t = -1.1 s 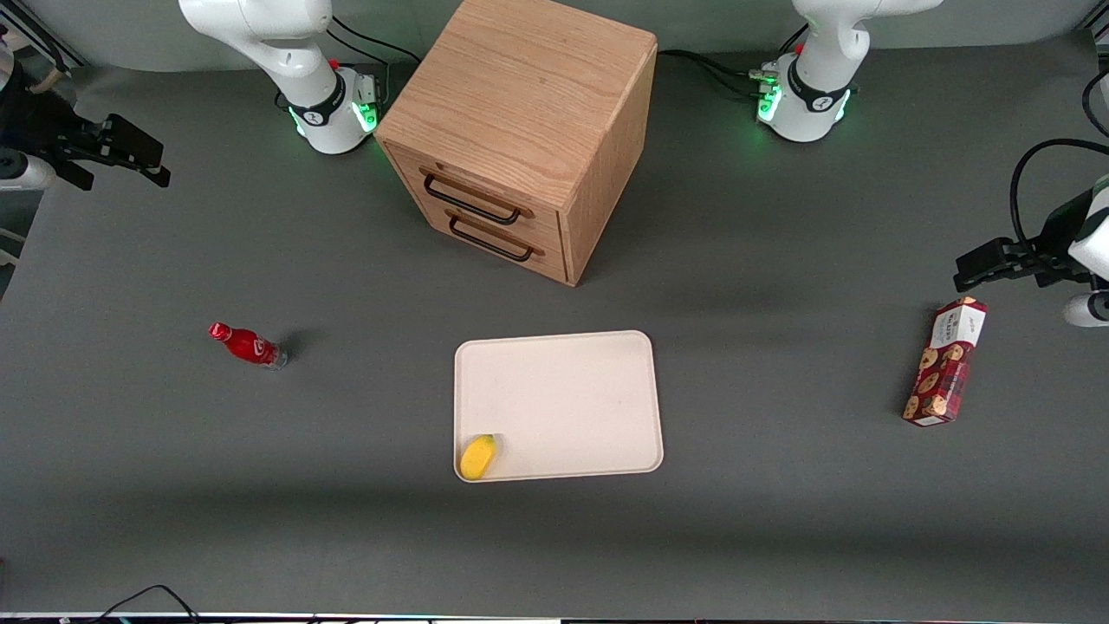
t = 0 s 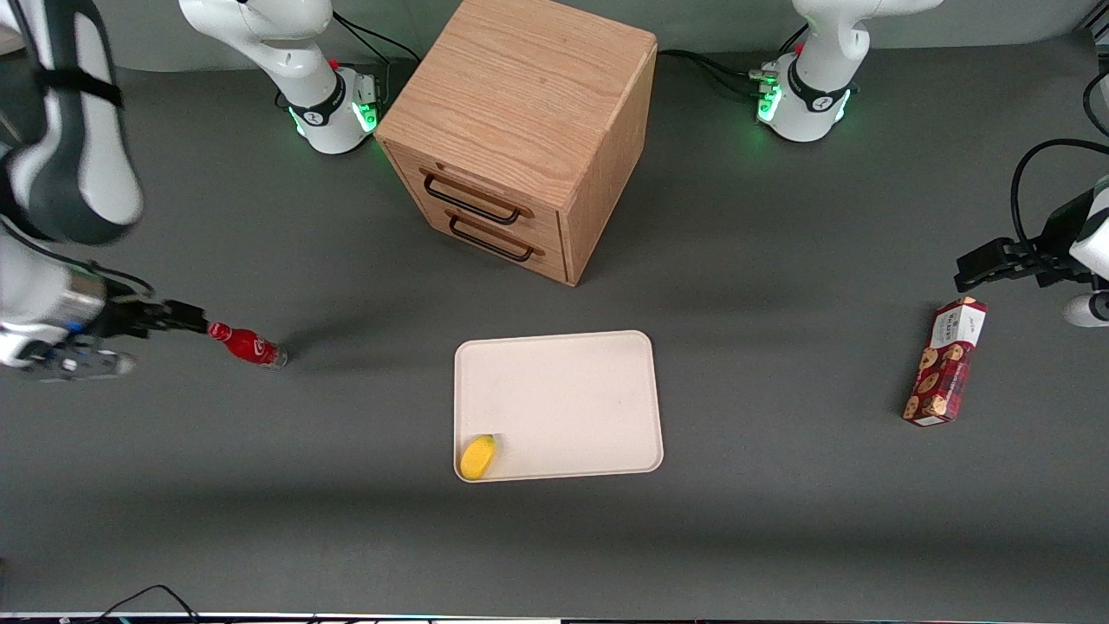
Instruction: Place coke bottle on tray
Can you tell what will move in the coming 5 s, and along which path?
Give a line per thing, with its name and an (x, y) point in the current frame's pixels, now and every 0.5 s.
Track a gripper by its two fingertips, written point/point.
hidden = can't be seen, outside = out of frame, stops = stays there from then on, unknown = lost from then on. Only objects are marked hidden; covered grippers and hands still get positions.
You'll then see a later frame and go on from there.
red coke bottle: (251, 347) (251, 347) (251, 347) (241, 337) (222, 319) (214, 304) (354, 335) (474, 363) stops
gripper: (154, 333)/(208, 330) (209, 336)/(257, 332) (212, 334)/(244, 331) (215, 336)/(232, 334) (195, 331)/(213, 329) (156, 274)/(180, 269) (363, 275)/(384, 277) (451, 345)/(468, 351) (449, 348)/(482, 359) (295, 284)/(363, 294) (108, 250)/(178, 251)

